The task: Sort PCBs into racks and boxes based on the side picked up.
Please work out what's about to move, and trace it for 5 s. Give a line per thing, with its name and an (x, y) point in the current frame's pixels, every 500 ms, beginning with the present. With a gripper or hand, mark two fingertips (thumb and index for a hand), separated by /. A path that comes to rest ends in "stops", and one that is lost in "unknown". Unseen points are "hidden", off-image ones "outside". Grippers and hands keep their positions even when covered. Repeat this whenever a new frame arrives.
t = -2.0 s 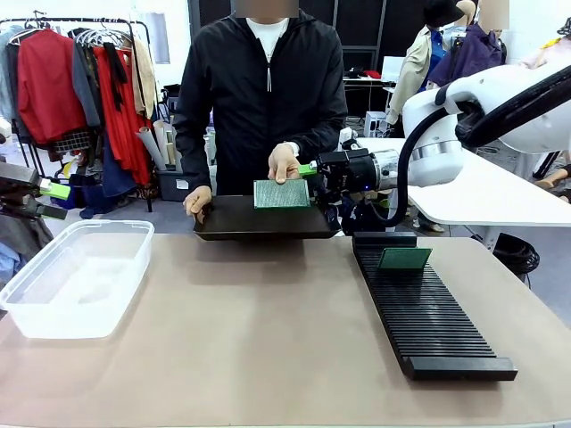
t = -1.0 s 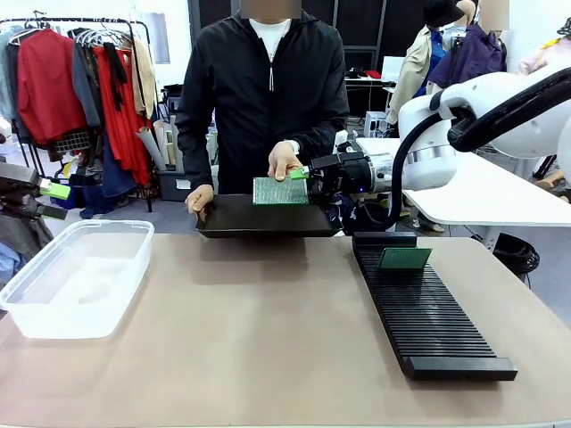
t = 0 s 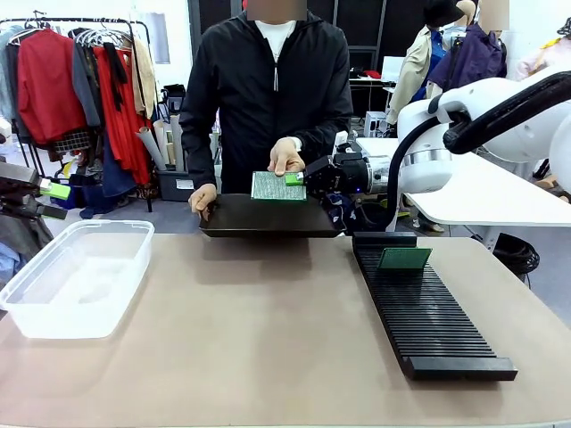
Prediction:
green circuit board: (278, 185) (279, 187) (279, 187) (279, 187) (279, 187) (299, 189) (341, 204) (389, 222) (428, 240) (427, 256) (421, 266)
hand on the right: (278, 175)/(288, 177) (279, 177)/(289, 178) (279, 176)/(289, 178) (288, 178)/(295, 182) (328, 196)/(325, 207) (331, 204)/(323, 217) (334, 206)/(326, 220) (338, 206)/(330, 220) (343, 206)/(335, 220) (349, 205)/(340, 220) (349, 206)/(340, 220)
robot's right gripper: (286, 182)/(286, 181) (287, 183)/(287, 182) (287, 183)/(287, 182) (287, 183)/(287, 182) (287, 183)/(287, 182) (302, 183)/(302, 182) (353, 203)/(354, 202) (407, 222)/(407, 221) (440, 233)/(440, 233) (436, 253)/(437, 253) (427, 261)/(428, 262)

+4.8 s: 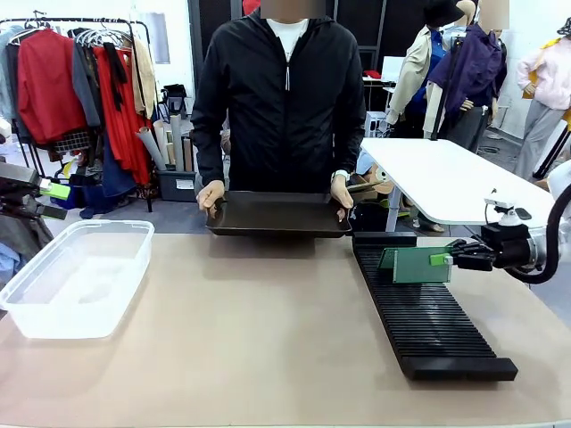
green circuit board: (422, 265) (418, 268) (418, 273) (418, 279) (418, 283) stops
robot's right gripper: (430, 260)/(430, 260) (427, 263)/(427, 264) (426, 272)/(426, 272) (425, 278)/(425, 279) (424, 278)/(425, 279) (425, 280)/(425, 280) stops

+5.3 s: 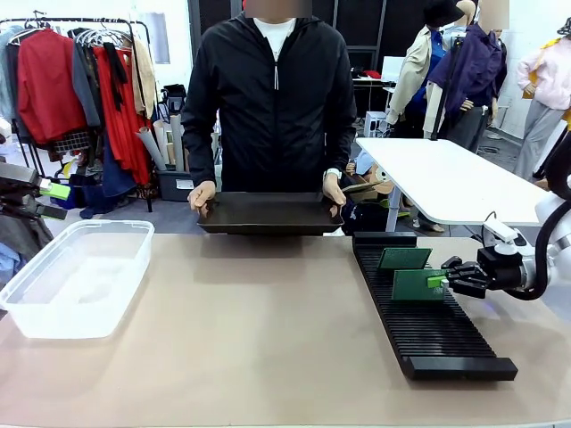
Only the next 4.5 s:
robot's right gripper: (426, 280)/(428, 282) (424, 270)/(433, 281) (428, 265)/(444, 282) (428, 265)/(446, 282) (428, 265)/(446, 282) (428, 265)/(446, 282) (435, 237)/(456, 251) (454, 225)/(482, 224) (464, 241)/(489, 211) (465, 243)/(487, 210)

